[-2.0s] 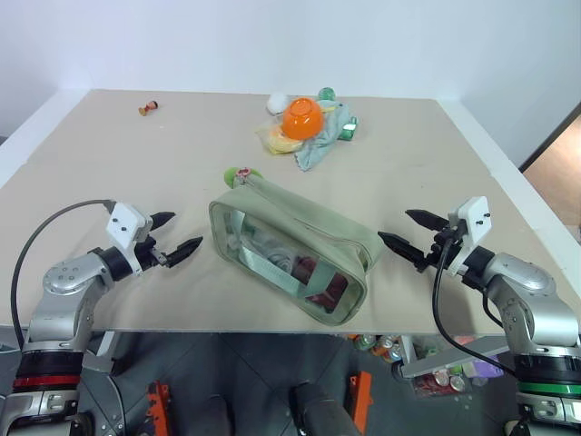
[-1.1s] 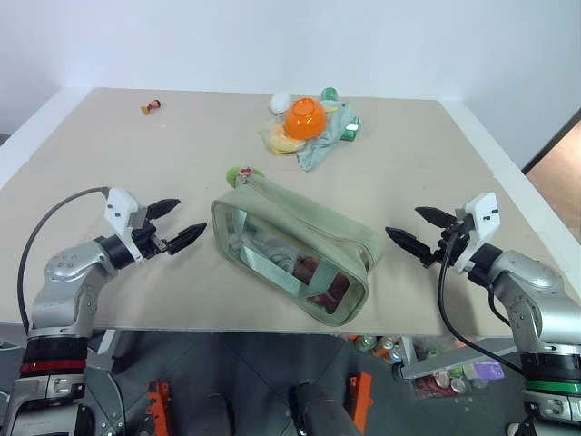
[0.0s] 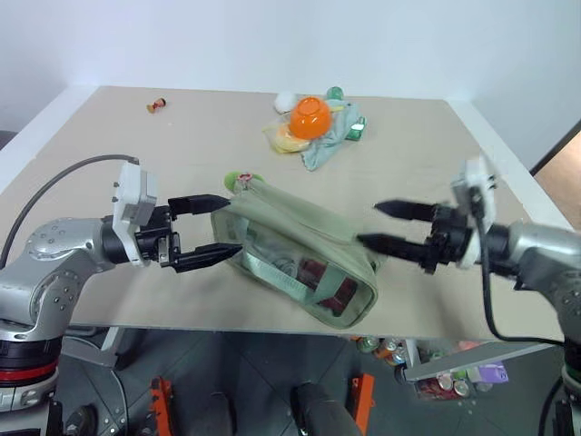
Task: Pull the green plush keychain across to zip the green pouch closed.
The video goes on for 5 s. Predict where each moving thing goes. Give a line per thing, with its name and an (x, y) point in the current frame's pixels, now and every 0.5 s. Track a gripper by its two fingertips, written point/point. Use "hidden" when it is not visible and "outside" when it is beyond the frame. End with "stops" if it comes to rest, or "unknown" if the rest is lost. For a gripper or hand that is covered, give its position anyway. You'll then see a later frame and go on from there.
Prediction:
green zip pouch with clear window: (300, 251) (299, 248) (302, 236) (305, 221) (309, 215) (310, 218) stops
green plush keychain: (243, 183) (242, 183) (236, 182) (229, 182) (228, 181) (232, 181) (234, 181) stops
left gripper: (231, 202)/(243, 247) (237, 202)/(251, 246) (229, 206)/(244, 248) (220, 213)/(238, 252) (216, 213)/(236, 252) (211, 207)/(231, 245) (218, 195)/(237, 234) (221, 180)/(242, 217) (212, 174)/(237, 206) (191, 157)/(220, 179) (205, 153)/(229, 180)
right gripper: (373, 206)/(355, 237) (373, 226)/(365, 249) (374, 206)/(361, 222) (371, 180)/(357, 195) (369, 166)/(357, 183) (367, 159)/(364, 181) (409, 156)/(391, 188) (399, 192)/(376, 215) (390, 202)/(379, 210) (389, 207)/(381, 212) (391, 210)/(383, 215)

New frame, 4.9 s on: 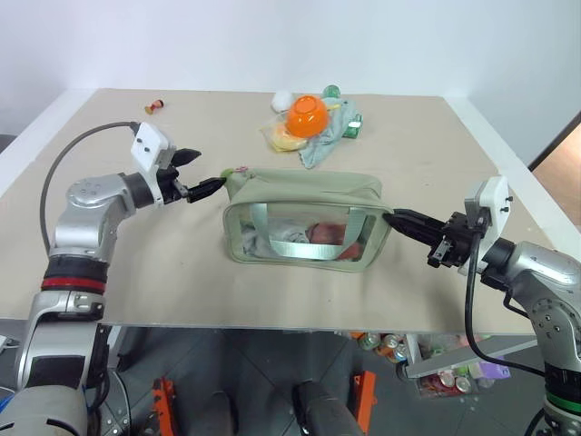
green plush keychain: (236, 180) (241, 182) (242, 177) (249, 148) (293, 168) (298, 178) (292, 179) (288, 179) (285, 178) stops
left gripper: (202, 153)/(227, 179) (220, 156)/(239, 184) (229, 165)/(235, 176) (235, 140)/(238, 147) (279, 149)/(279, 160) (277, 150)/(278, 173) (259, 135)/(266, 183) (242, 150)/(254, 193) (233, 175)/(249, 208) (224, 201)/(244, 223) (231, 203)/(242, 214)
right gripper: (390, 210)/(382, 214) (393, 212)/(384, 217) (393, 213)/(385, 218) (393, 211)/(384, 217) (392, 211)/(383, 217) (390, 211)/(381, 216) (388, 211)/(379, 216) (385, 210)/(376, 216) (383, 209)/(374, 215) (381, 208)/(372, 214) (352, 192)/(339, 212)

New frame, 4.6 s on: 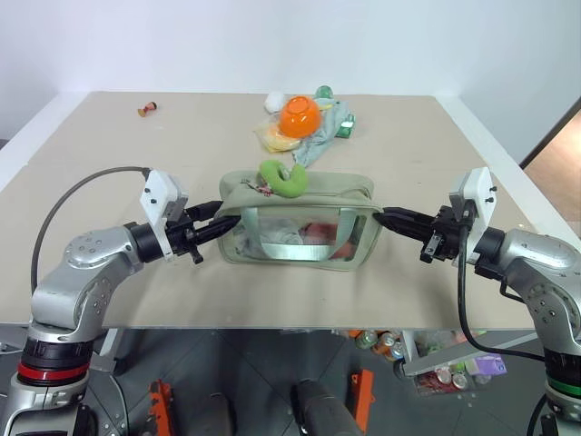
green zip pouch with clear window: (299, 220) (300, 219) (302, 219) (308, 221) (311, 223) (311, 223) (311, 223) (313, 223) (313, 224) stops
green plush keychain: (282, 178) (286, 173) (289, 169) (284, 165) (288, 166) (288, 165) (289, 167) (286, 168) (290, 183) hidden hidden
left gripper: (228, 203)/(241, 217) (232, 203)/(242, 213) (235, 203)/(242, 209) (239, 203)/(245, 210) (242, 205)/(249, 211) (242, 205)/(250, 211) (243, 205)/(251, 211) stops
right gripper: (381, 208)/(372, 214) (345, 188)/(331, 212) (309, 168)/(290, 209) (292, 150)/(271, 193) (291, 122)/(271, 170) (299, 131)/(280, 178) (302, 138)/(286, 186) (296, 148)/(287, 174) (289, 163)/(288, 168) (288, 163)/(285, 178) (287, 163)/(283, 188)

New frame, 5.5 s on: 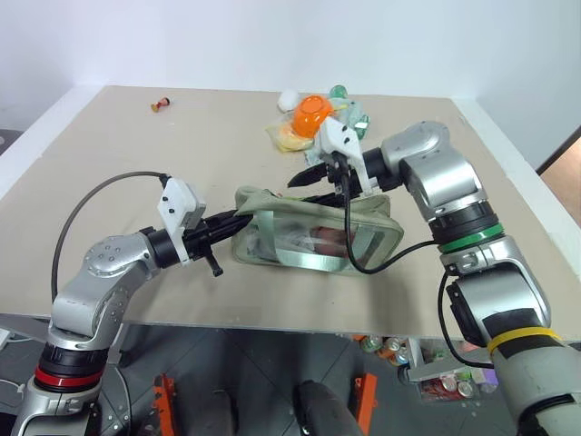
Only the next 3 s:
green zip pouch with clear window: (317, 232) (316, 231) (316, 224) (315, 213) stops
green plush keychain: hidden (293, 202) (332, 185) (396, 157) (425, 173) (413, 204) (405, 223)
right gripper: (287, 185)/(292, 204) (294, 194)/(295, 203) (337, 180)/(335, 188) (406, 154)/(403, 163) (434, 171)/(430, 179) (418, 203)/(413, 209) (408, 223)/(403, 229)

